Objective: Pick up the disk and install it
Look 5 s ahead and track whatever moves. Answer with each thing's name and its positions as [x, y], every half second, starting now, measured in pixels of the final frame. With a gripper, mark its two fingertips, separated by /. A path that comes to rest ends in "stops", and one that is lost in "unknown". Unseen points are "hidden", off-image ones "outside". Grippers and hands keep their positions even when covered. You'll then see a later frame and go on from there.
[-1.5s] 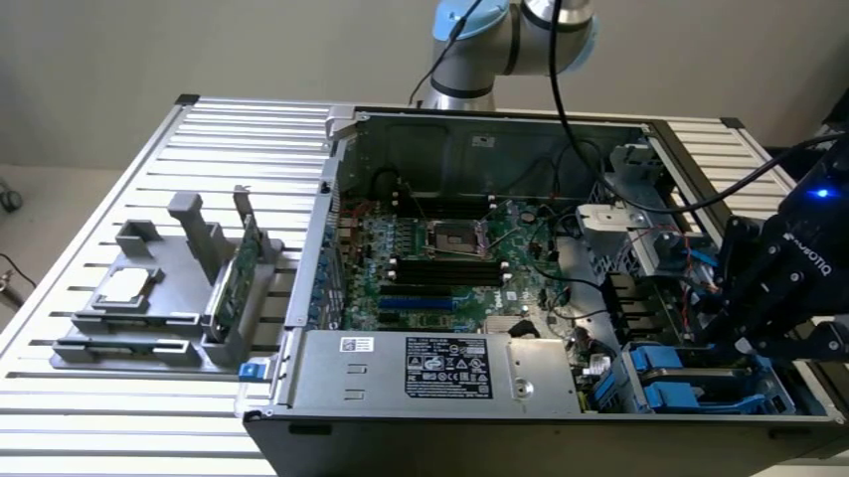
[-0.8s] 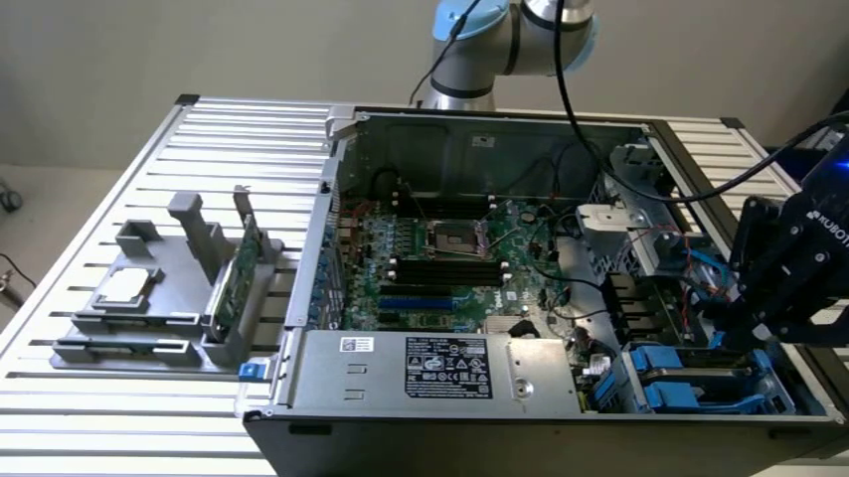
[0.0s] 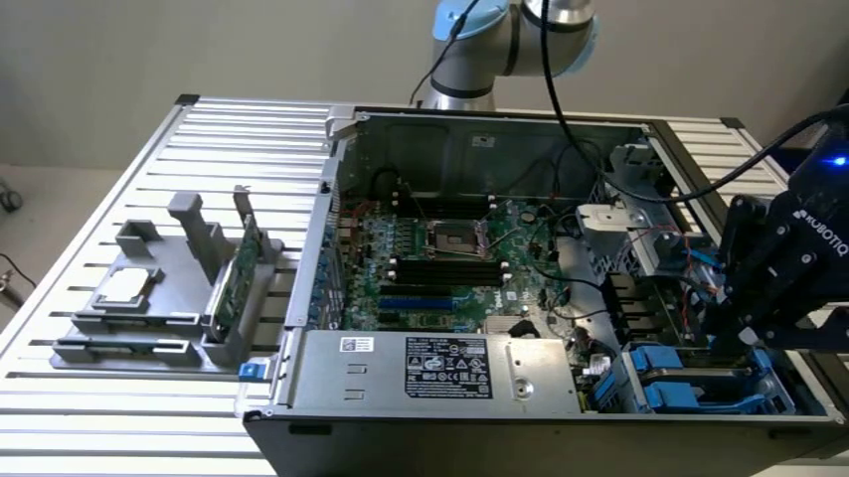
gripper: [716, 354]/[707, 338] [701, 352]/[693, 336] [701, 352]/[693, 336] [701, 352]/[693, 336] [701, 352]/[693, 336] [701, 352]/[693, 336] [696, 349]/[688, 333] [693, 336]/[684, 320] [685, 319]/[677, 304] [679, 308]/[672, 293] [687, 306]/[679, 292]

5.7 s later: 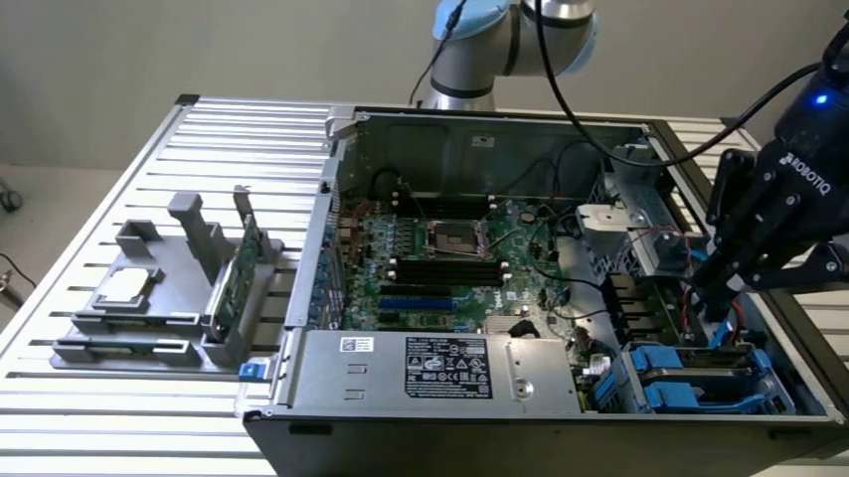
gripper: [710, 307]/[702, 292] [717, 312]/[708, 297] [717, 313]/[708, 299] [715, 316]/[707, 301] [714, 318]/[706, 303] [713, 321]/[705, 306] [711, 321]/[704, 308] [710, 319]/[706, 313] [712, 323]/[708, 316] [715, 327]/[711, 321] [713, 334]/[710, 328]

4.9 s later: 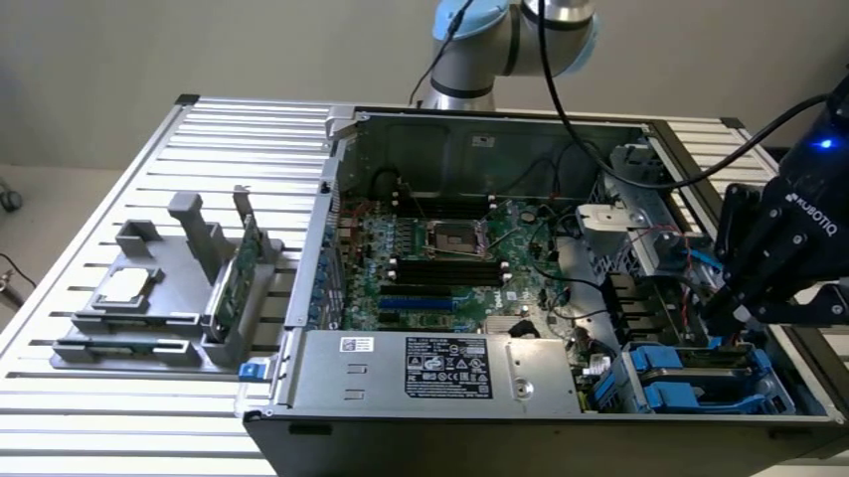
gripper: [714, 333]/[710, 326] [712, 341]/[708, 334] [712, 345]/[708, 338] [709, 345]/[706, 338] [708, 346]/[704, 339] [709, 347]/[706, 340] [708, 349]/[705, 342] [706, 351]/[702, 344] stops

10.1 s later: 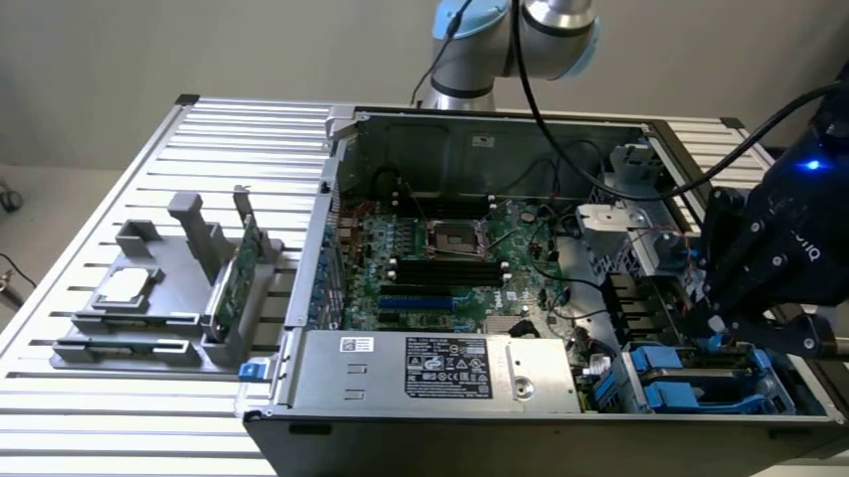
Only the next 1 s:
gripper: [689, 334]/[689, 334] [663, 328]/[663, 327] [658, 327]/[658, 326]

